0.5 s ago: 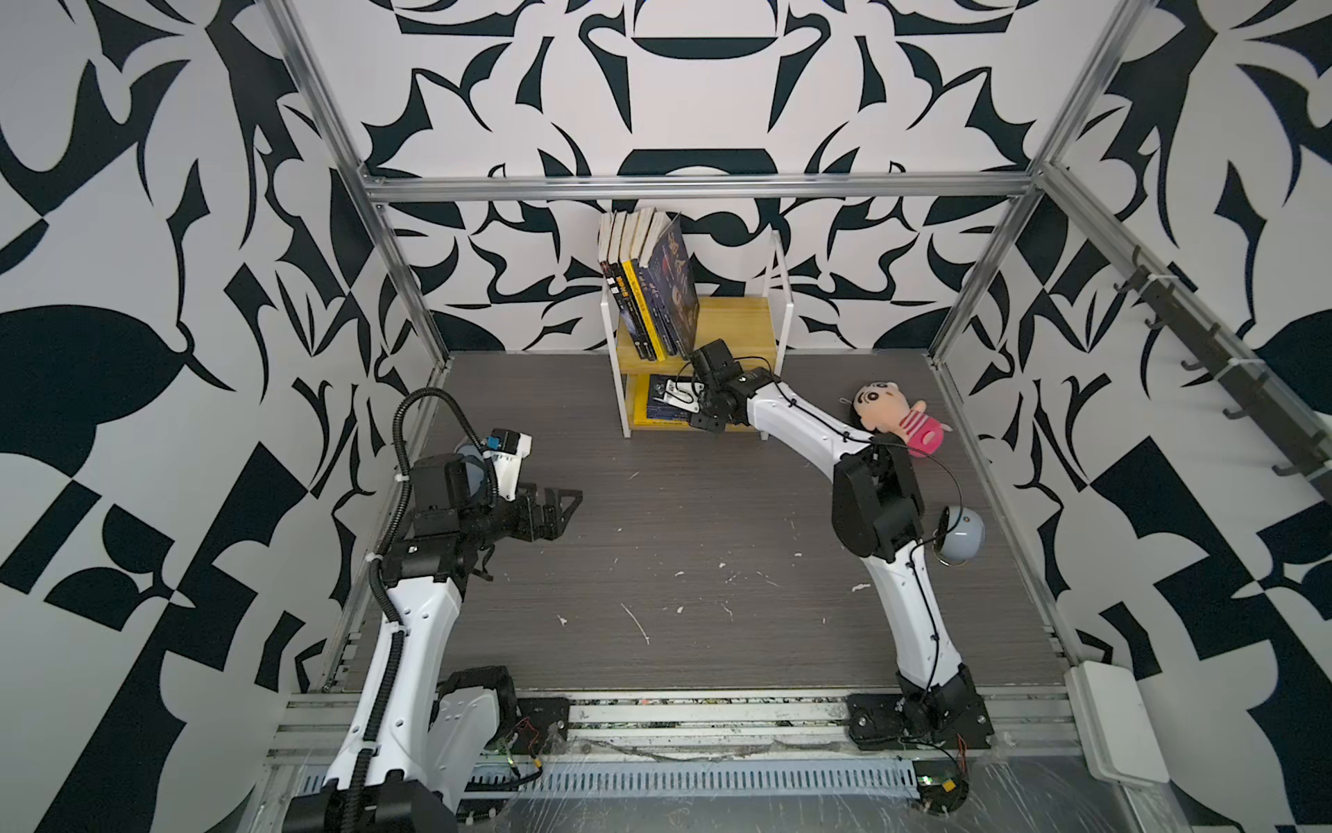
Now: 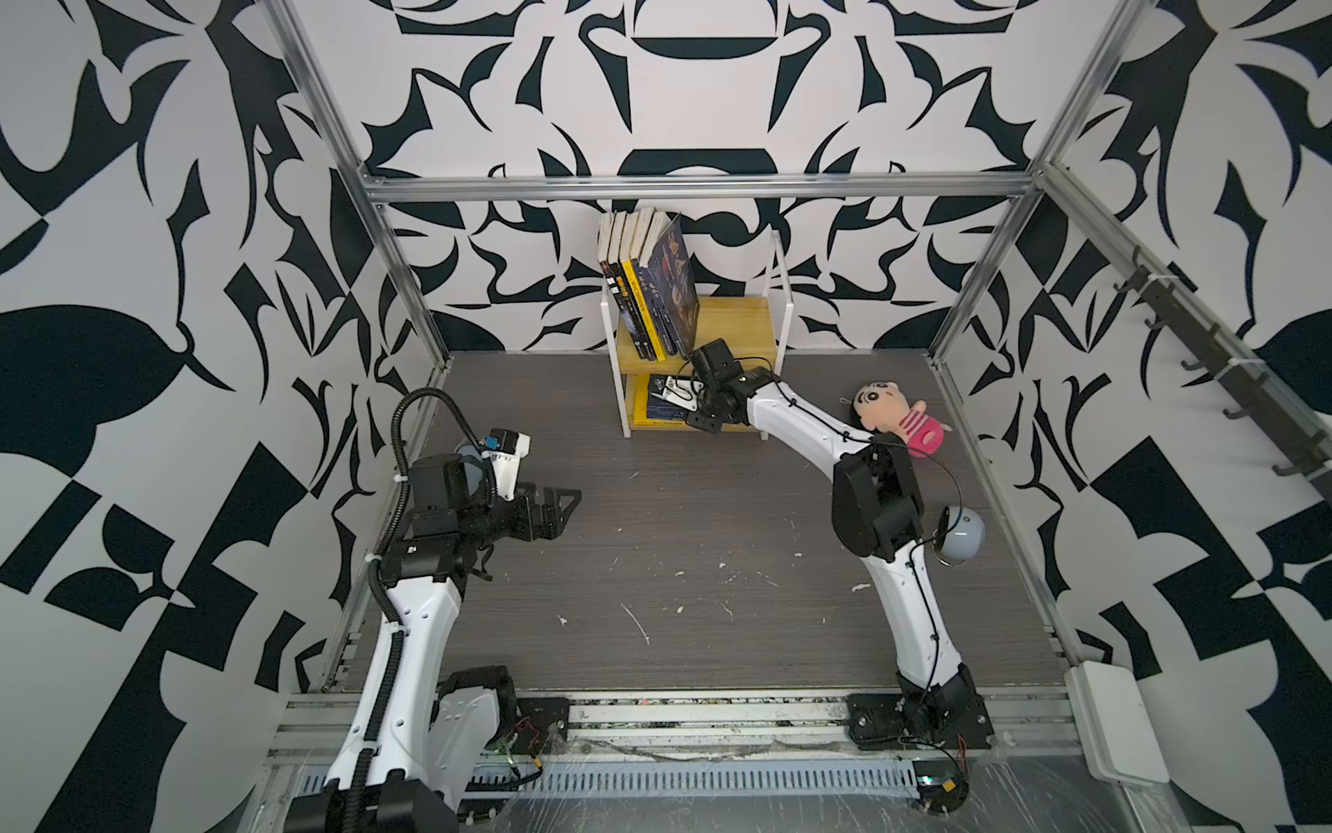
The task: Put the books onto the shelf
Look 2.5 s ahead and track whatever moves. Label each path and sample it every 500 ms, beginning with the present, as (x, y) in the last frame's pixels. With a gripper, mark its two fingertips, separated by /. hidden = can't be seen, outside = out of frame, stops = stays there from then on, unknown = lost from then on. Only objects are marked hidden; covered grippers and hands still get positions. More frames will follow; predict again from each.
robot's left gripper: (534, 487)/(579, 494) (533, 487)/(578, 494) (521, 457)/(570, 469) (521, 481)/(569, 489) (499, 473)/(549, 472) (494, 472)/(545, 469)
robot's right gripper: (692, 414)/(698, 395) (687, 415)/(694, 394) (705, 436)/(730, 394) (800, 506)/(845, 481) (860, 500)/(913, 502) (854, 482)/(907, 489)

